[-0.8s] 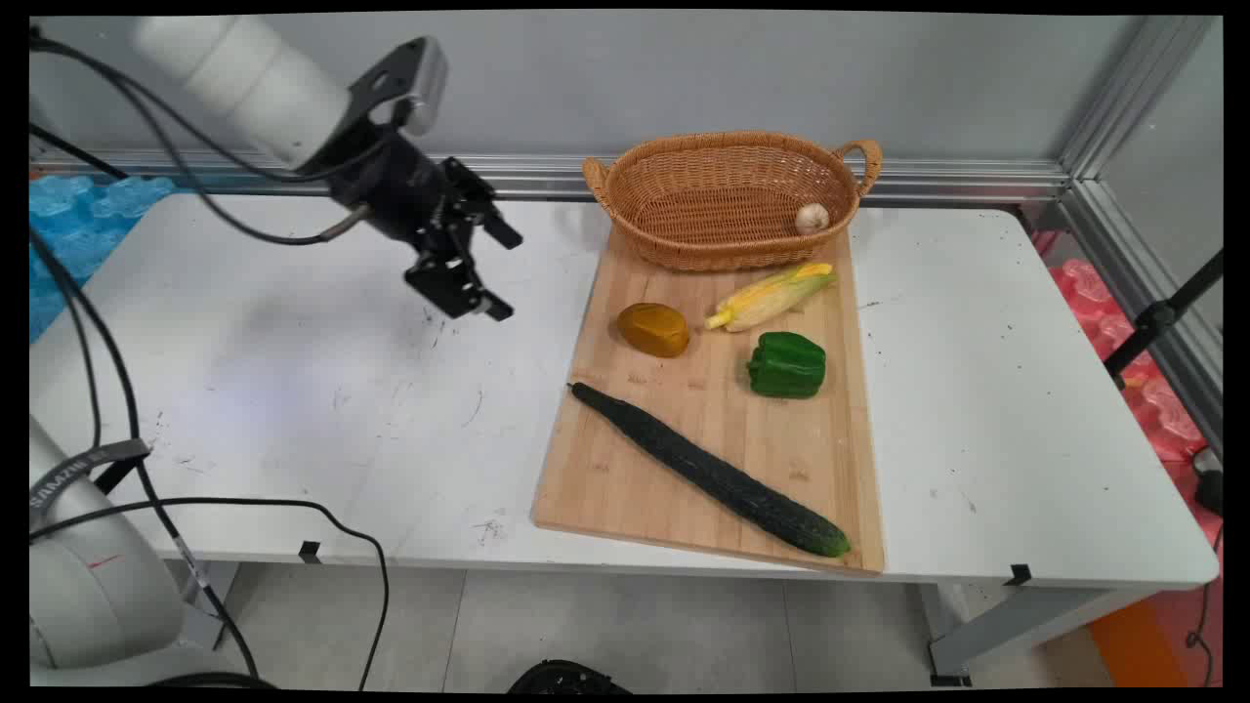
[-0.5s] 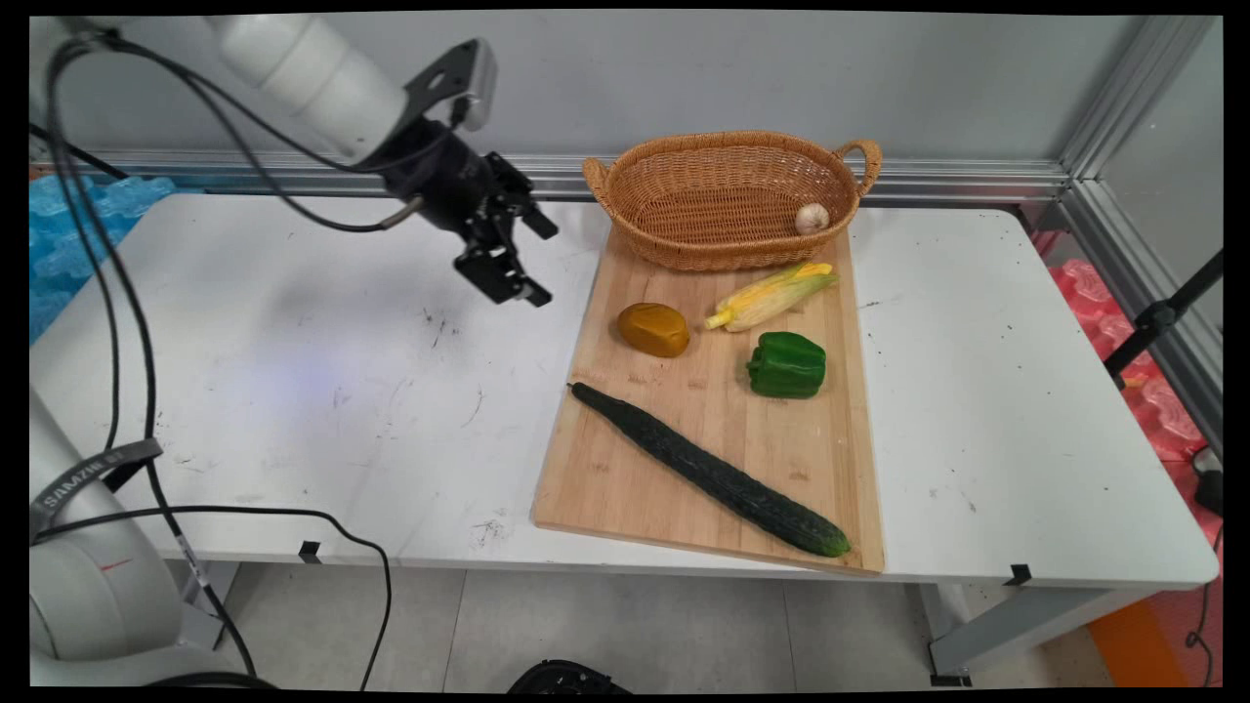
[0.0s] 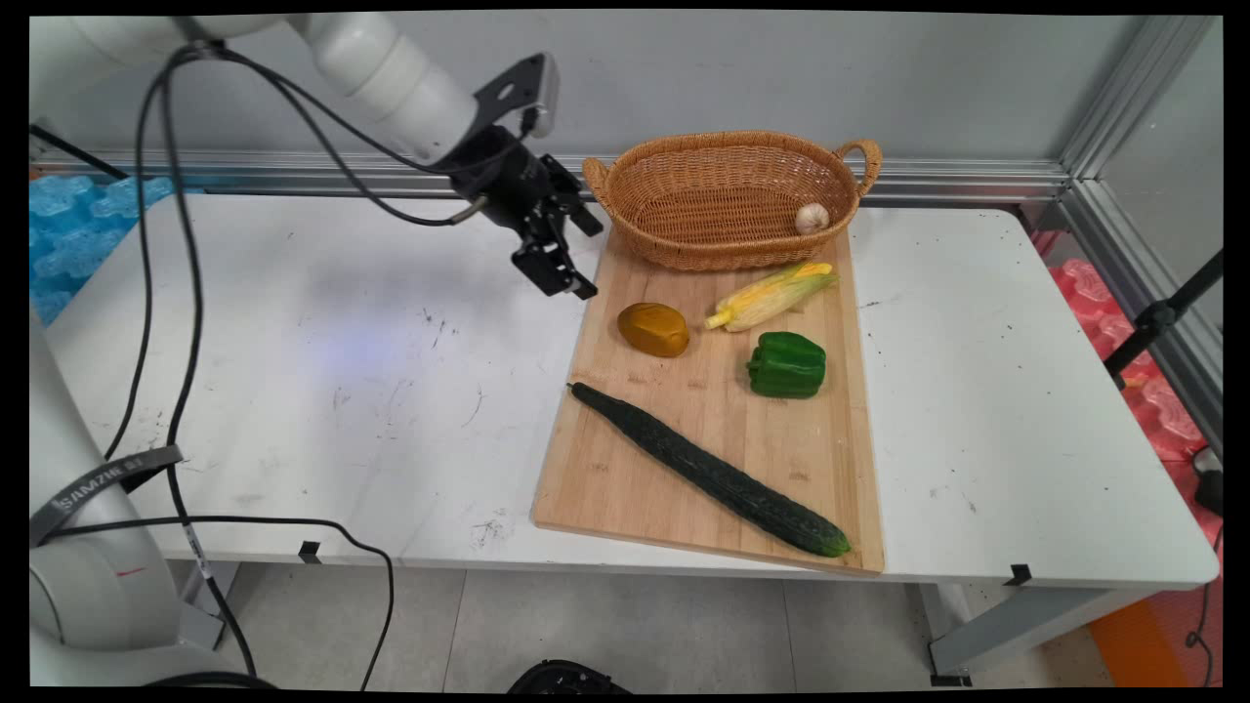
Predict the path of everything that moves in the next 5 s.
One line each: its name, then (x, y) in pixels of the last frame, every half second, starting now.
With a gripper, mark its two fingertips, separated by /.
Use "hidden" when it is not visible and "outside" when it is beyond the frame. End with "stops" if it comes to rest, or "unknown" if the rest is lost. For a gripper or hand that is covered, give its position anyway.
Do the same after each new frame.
yellow-brown potato: (652, 328) (652, 328) (652, 328) (654, 327) (656, 324) (640, 303) (632, 249) (631, 170) (645, 130) (656, 142) (668, 161)
robot gripper: (592, 295)/(598, 228) (610, 306)/(620, 245) (622, 326)/(636, 267) (637, 337)/(650, 288) (648, 337)/(656, 300) (632, 317)/(638, 280) (626, 263)/(627, 229) (632, 183)/(627, 161) (650, 142)/(644, 122) (664, 153)/(658, 133) (677, 172)/(672, 152)

